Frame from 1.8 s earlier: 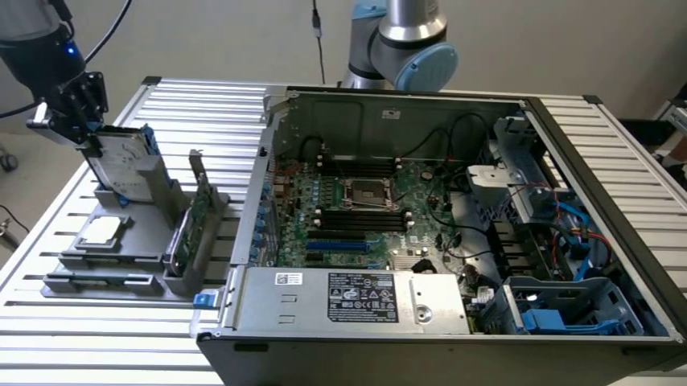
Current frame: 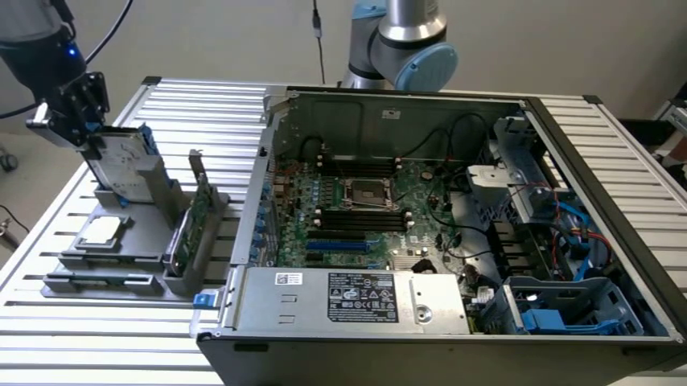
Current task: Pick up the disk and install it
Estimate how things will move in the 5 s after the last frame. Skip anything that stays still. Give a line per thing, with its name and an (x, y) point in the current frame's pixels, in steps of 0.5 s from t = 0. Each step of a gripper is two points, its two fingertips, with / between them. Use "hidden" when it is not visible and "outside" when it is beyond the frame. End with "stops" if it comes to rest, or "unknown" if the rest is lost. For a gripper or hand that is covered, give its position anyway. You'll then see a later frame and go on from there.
hard disk in blue caddy: (130, 167) (130, 168) (130, 168) (130, 168) (130, 168) (130, 168) (130, 168) (129, 167) (128, 165) (122, 155) (115, 144)
gripper: (109, 150)/(100, 163) (109, 150)/(100, 164) (108, 153)/(101, 162) (108, 153)/(101, 162) (108, 153)/(101, 163) (108, 153)/(101, 163) (108, 153)/(101, 163) (107, 152)/(101, 161) (105, 148)/(98, 158) (101, 141)/(94, 151) (95, 131)/(88, 141)

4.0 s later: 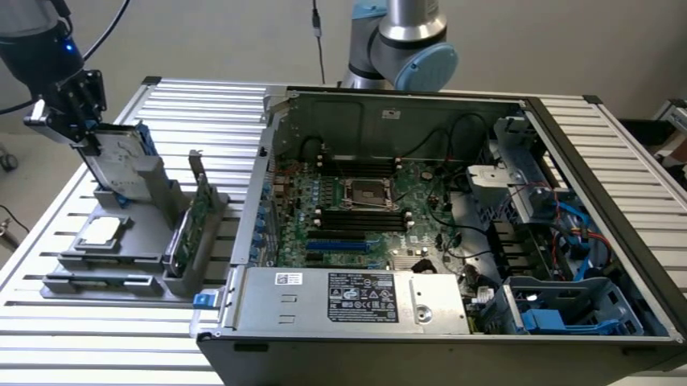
hard disk in blue caddy: (128, 165) (122, 155) (115, 144) (109, 134) (103, 123) (105, 112) (108, 100) (112, 88) (118, 80) (132, 76) (147, 72)
gripper: (105, 148)/(98, 158) (101, 141)/(94, 151) (95, 131)/(88, 141) (89, 120)/(81, 129) (83, 109)/(75, 119) (79, 95)/(70, 104) (83, 83)/(74, 92) (87, 71)/(79, 80) (94, 62)/(86, 72) (108, 58)/(100, 68) (125, 55)/(118, 64)

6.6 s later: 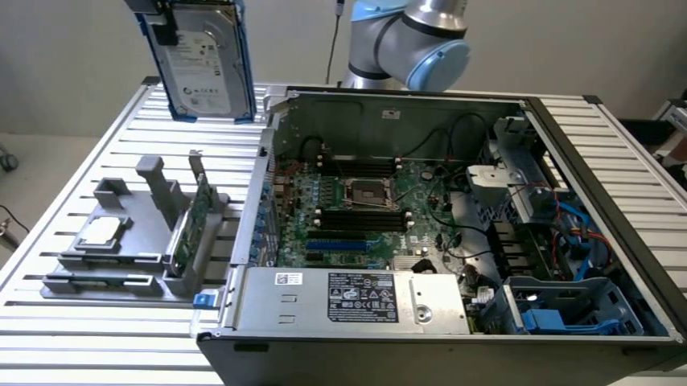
hard disk in blue caddy: (201, 62) (219, 63) (236, 63) (254, 64) (271, 67) (288, 70) (306, 73) (323, 76) (344, 78) (361, 80) (376, 83)
gripper: (180, 43)/(175, 52) (199, 42)/(194, 51) (217, 42)/(213, 51) (235, 42)/(232, 51) (254, 43)/(251, 52) (270, 46)/(268, 56) (280, 51)/(278, 61) (303, 56)/(302, 66) (323, 57)/(323, 67) (341, 59)/(341, 69) (356, 61)/(357, 71)

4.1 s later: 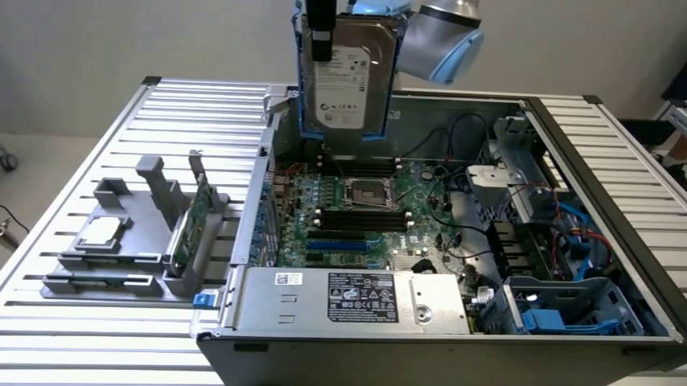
hard disk in blue caddy: (348, 78) (365, 81) (378, 83) (390, 86) (400, 90) (410, 94) (419, 98) (429, 102) (445, 109) (462, 117) (478, 124)
gripper: (327, 58)/(327, 67) (344, 60)/(344, 69) (358, 62)/(360, 72) (368, 65)/(369, 76) (373, 70)/(375, 80) (376, 73)/(378, 84) (387, 77)/(390, 88) (406, 82)/(409, 93) (425, 88)/(429, 100) (441, 96)/(446, 108) (457, 105)/(463, 118)

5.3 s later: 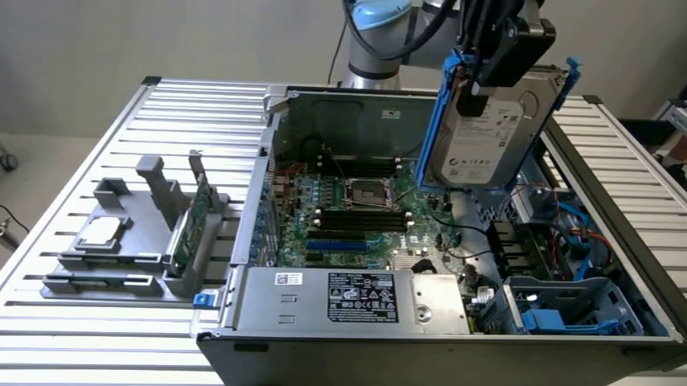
hard disk in blue caddy: (487, 129) (504, 138) (519, 148) (535, 159) (552, 168) (571, 177) (589, 191) (608, 204) (622, 215) (626, 223) (628, 233)
gripper: (466, 110)/(472, 124) (481, 120)/(488, 134) (494, 131)/(502, 146) (507, 140)/(516, 156) (523, 144)/(534, 162) (543, 148)/(555, 167) (560, 161)/(574, 182) (585, 173)/(600, 196) (599, 183)/(616, 206) (598, 191)/(614, 214) (598, 199)/(614, 221)

